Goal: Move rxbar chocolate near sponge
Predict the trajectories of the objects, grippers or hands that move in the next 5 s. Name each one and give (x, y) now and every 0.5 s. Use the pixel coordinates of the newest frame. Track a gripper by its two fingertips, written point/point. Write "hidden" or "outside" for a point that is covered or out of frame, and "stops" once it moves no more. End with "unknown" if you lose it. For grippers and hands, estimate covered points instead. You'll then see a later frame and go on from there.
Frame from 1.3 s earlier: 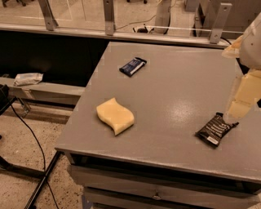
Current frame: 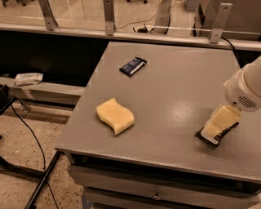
black chocolate rxbar: (216, 130) (216, 130) (216, 130) (217, 130) (218, 129) (219, 128) (204, 114) (176, 95) (148, 95) (142, 100) (139, 105)
robot gripper: (224, 85)/(204, 135) (223, 94)/(205, 140) (222, 103)/(206, 144) (221, 110)/(208, 145) (219, 114)/(210, 141) (219, 116)/(212, 138) (202, 101)/(198, 124) (174, 81)/(173, 106) (144, 81)/(147, 106) (138, 86)/(141, 111) (137, 80)/(141, 119)

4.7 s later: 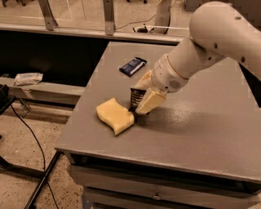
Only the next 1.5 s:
robot gripper: (135, 87)/(139, 112) (139, 78)/(144, 120) (148, 71)/(155, 124) (203, 56)/(200, 119)

